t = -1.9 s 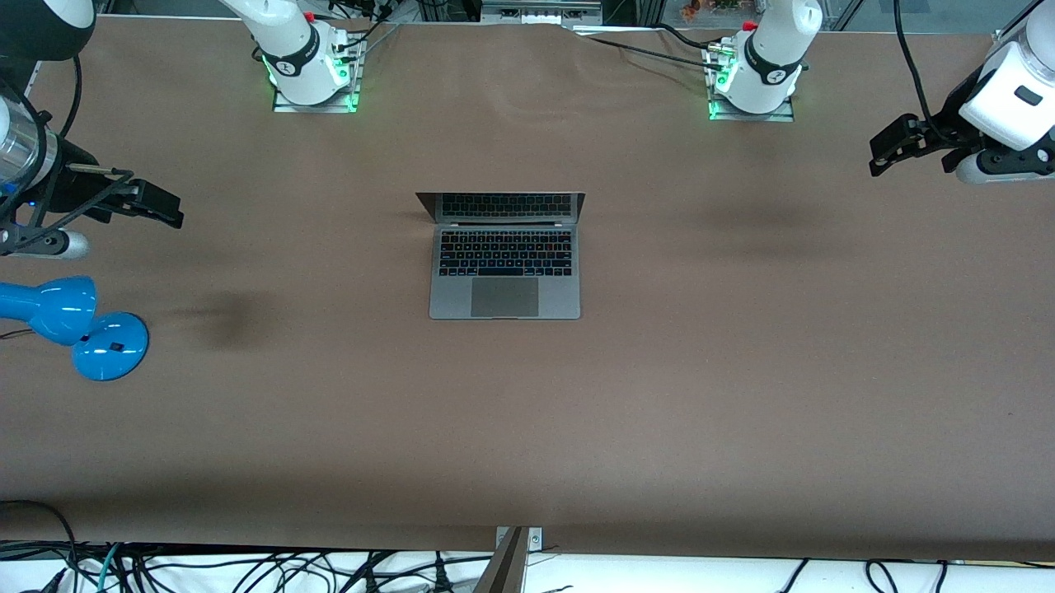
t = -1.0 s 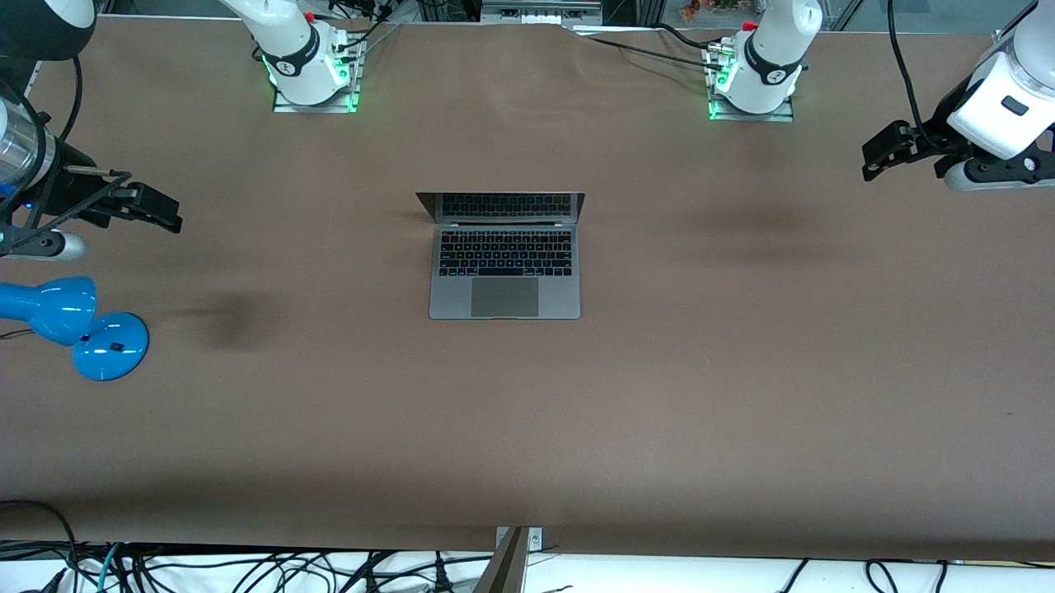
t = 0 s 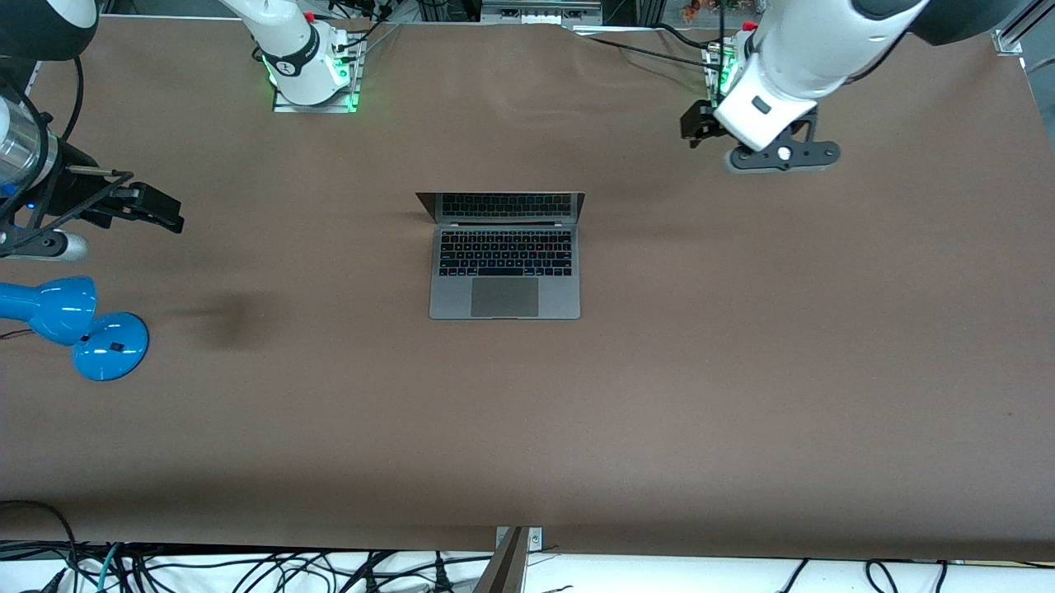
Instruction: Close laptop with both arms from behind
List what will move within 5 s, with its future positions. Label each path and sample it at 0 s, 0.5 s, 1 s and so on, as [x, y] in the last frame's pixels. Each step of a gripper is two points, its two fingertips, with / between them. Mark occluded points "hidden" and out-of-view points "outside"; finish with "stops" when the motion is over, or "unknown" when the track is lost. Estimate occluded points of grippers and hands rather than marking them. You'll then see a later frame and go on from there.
robot's left gripper: [694, 143]/[754, 139] [644, 149]/[701, 143] [590, 161]/[640, 153] [581, 160]/[600, 157] [582, 159]/[582, 159] [574, 172]/[575, 172] [568, 183]/[568, 183] [567, 198]/[567, 198] [569, 218]/[570, 218] [568, 232]/[568, 232] [567, 246]/[567, 246]
robot's right gripper: [114, 223]/[179, 227] [217, 221]/[273, 217] [324, 205]/[375, 191] [372, 175]/[412, 166] [435, 151]/[440, 150] [438, 148]/[439, 148] [440, 169]/[441, 169] [434, 181]/[435, 181] [433, 202]/[434, 202] [437, 222]/[438, 222] [432, 240]/[434, 240]

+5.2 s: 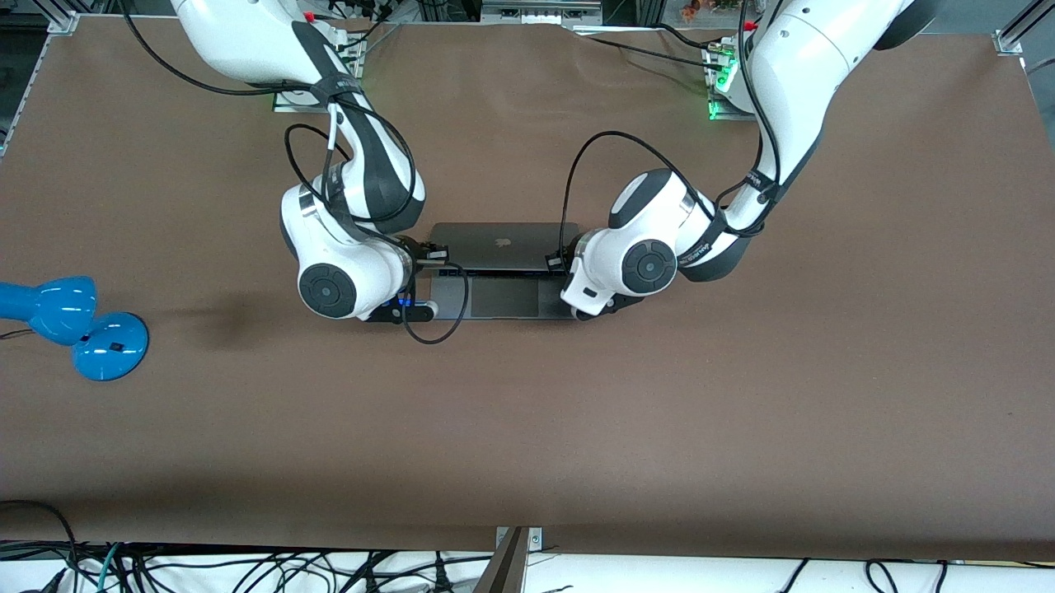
robot's left gripper: [566, 250]/[566, 250] [567, 263]/[568, 262] [567, 269]/[567, 269] [569, 277]/[569, 276] [567, 282]/[567, 282] [567, 282]/[568, 282] [570, 291]/[573, 289] [616, 273]/[651, 262] [665, 236]/[716, 226] [744, 195]/[801, 194] [791, 173]/[852, 174]
robot's right gripper: [428, 246]/[429, 246] [432, 263]/[433, 263] [431, 279]/[432, 279] [433, 289]/[434, 289] [433, 300]/[434, 300] [434, 305]/[435, 305] [434, 307]/[437, 307] [395, 318]/[431, 312] [292, 295]/[349, 289] [192, 276]/[255, 277] [129, 249]/[194, 251]

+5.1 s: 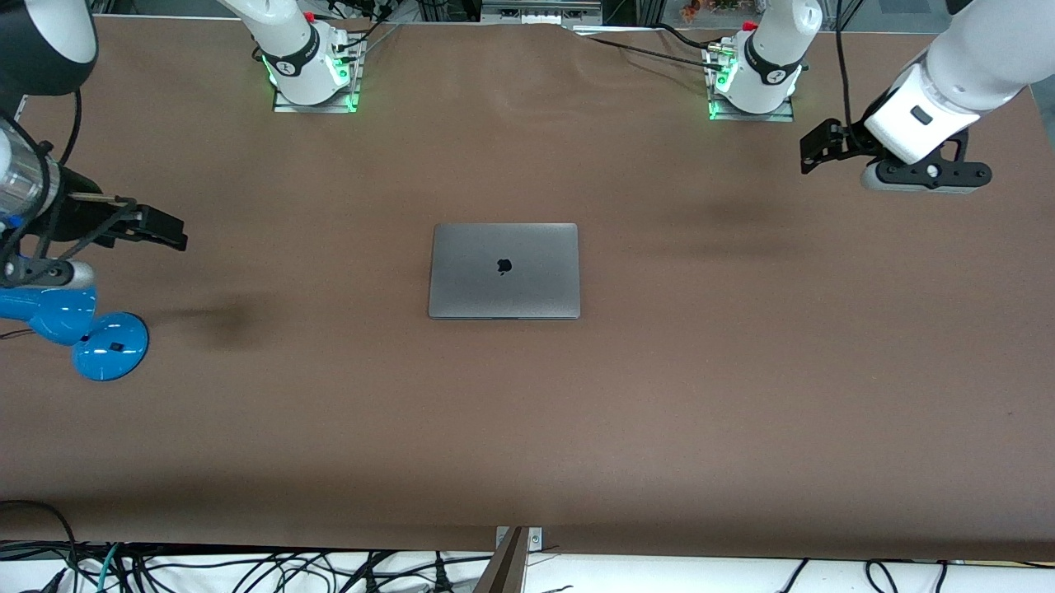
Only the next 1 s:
robot's left gripper: [803, 168]/[864, 171] [819, 168]/[883, 171] [836, 168]/[902, 171]
robot's right gripper: [118, 242]/[183, 245] [96, 217]/[161, 222] [110, 215]/[175, 217]

